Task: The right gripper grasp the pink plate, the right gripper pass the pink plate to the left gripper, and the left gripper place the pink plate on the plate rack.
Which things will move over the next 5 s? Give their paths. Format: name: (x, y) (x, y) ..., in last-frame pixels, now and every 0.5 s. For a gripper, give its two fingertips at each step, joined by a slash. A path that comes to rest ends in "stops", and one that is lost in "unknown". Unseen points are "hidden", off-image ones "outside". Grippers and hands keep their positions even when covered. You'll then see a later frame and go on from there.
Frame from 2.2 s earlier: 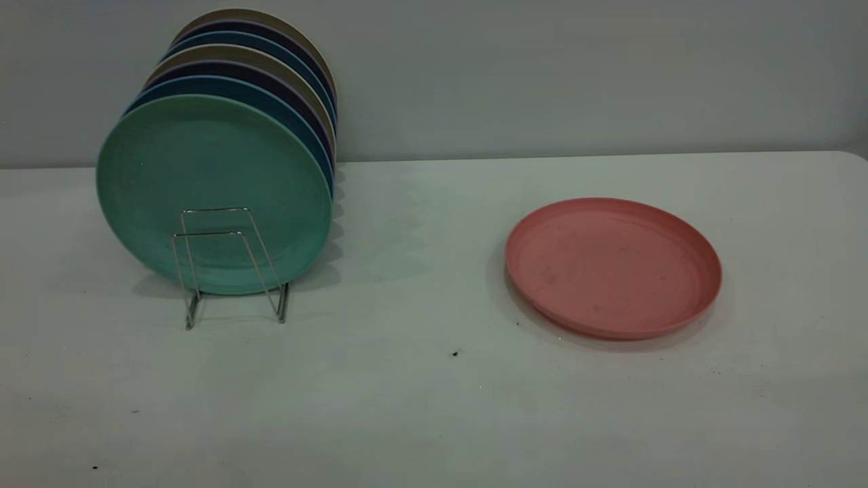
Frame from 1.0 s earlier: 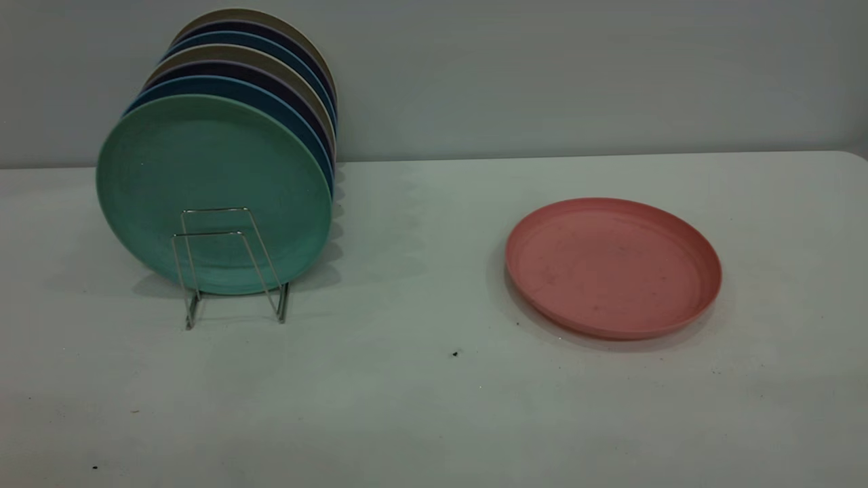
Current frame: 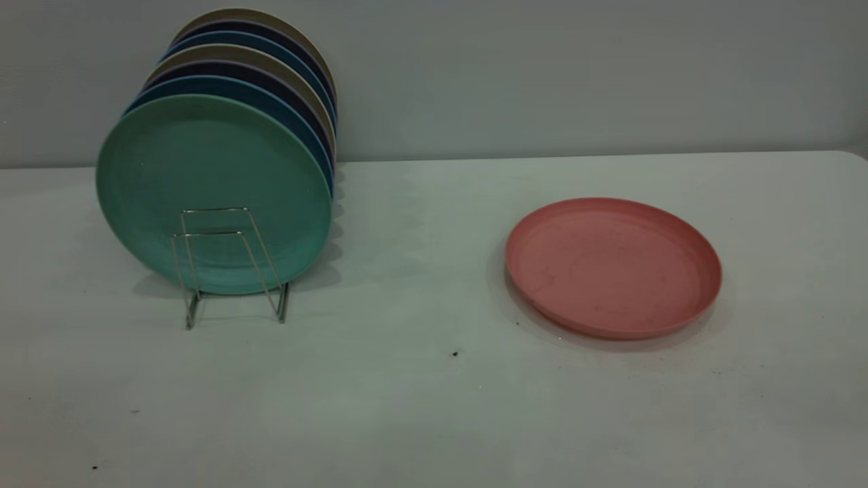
pink plate: (613, 267) (613, 267) (613, 267) (613, 267) (613, 267) (613, 267) (582, 266) (540, 265) (497, 263) (432, 266) (376, 264)
robot's left gripper: outside outside outside outside/(54, 115) outside/(54, 116) outside/(54, 116) outside/(54, 116) (3, 136)/(58, 109) (80, 167)/(127, 134) (179, 237)/(219, 201) (201, 210)/(236, 171)
robot's right gripper: outside outside (798, 154)/(841, 165) (761, 224)/(790, 240) (738, 242)/(762, 260) (717, 259)/(737, 276) (700, 272)/(714, 284) (682, 273)/(683, 274) (597, 249)/(598, 250) (537, 231)/(538, 231) (490, 239)/(491, 240)

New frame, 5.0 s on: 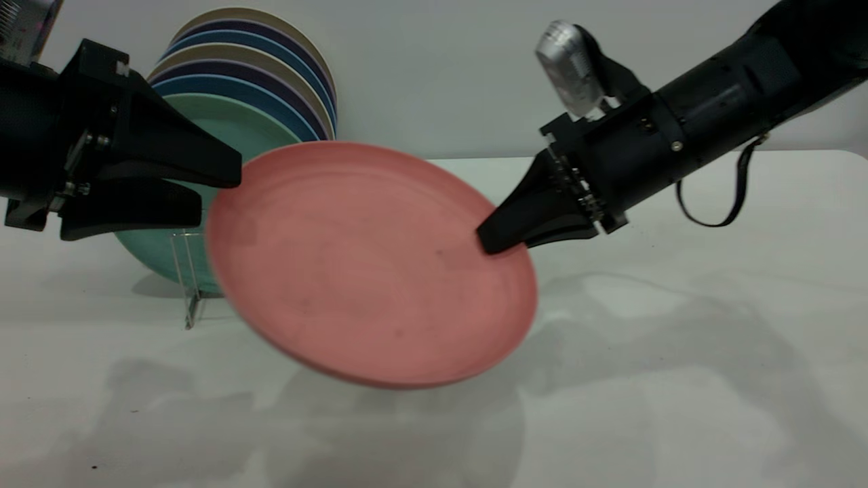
pink plate: (372, 264) (313, 289) (254, 313) (226, 287) (191, 201) (141, 98) (146, 77) (163, 114) (175, 160) (179, 190) (188, 200)
robot's left gripper: (201, 210)/(236, 171) (212, 208)/(220, 199) (195, 234)/(201, 231) (204, 175)/(208, 177) (220, 87)/(219, 96) outside outside (211, 21)/(209, 30) (224, 76)/(223, 84) (227, 110)/(226, 118) (229, 90)/(227, 128)
robot's right gripper: (485, 240)/(486, 241) (411, 244)/(412, 245) (431, 199)/(451, 227) (555, 169)/(579, 206) (623, 224)/(642, 245) (630, 233)/(649, 252) (630, 233)/(649, 252) (630, 234)/(650, 253) (631, 234)/(650, 254) (636, 240)/(655, 258) (636, 241)/(656, 259)

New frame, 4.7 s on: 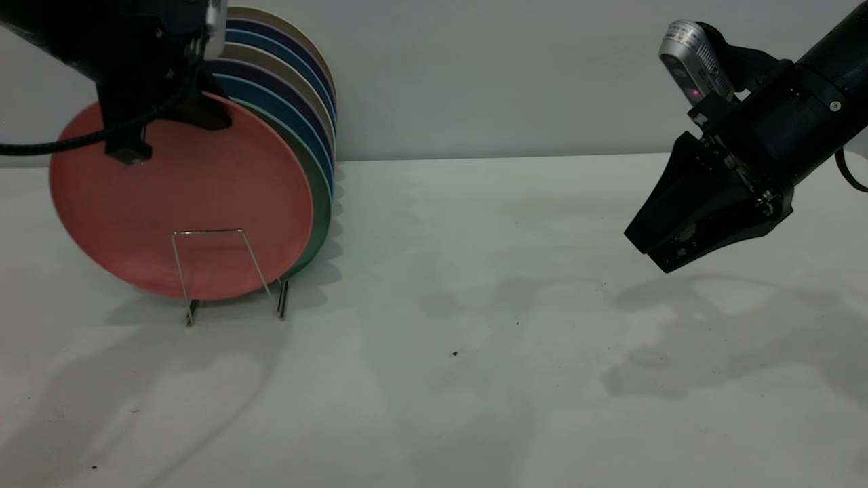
pink plate: (180, 195) (194, 204) (207, 213) stops
robot's left gripper: (228, 109)/(227, 120) (231, 85)/(228, 139) (220, 23)/(219, 86) outside outside outside outside outside outside outside outside
robot's right gripper: (636, 240)/(655, 259) (639, 244)/(659, 262) (641, 246)/(661, 264) (726, 257)/(759, 266) outside outside outside outside outside outside outside

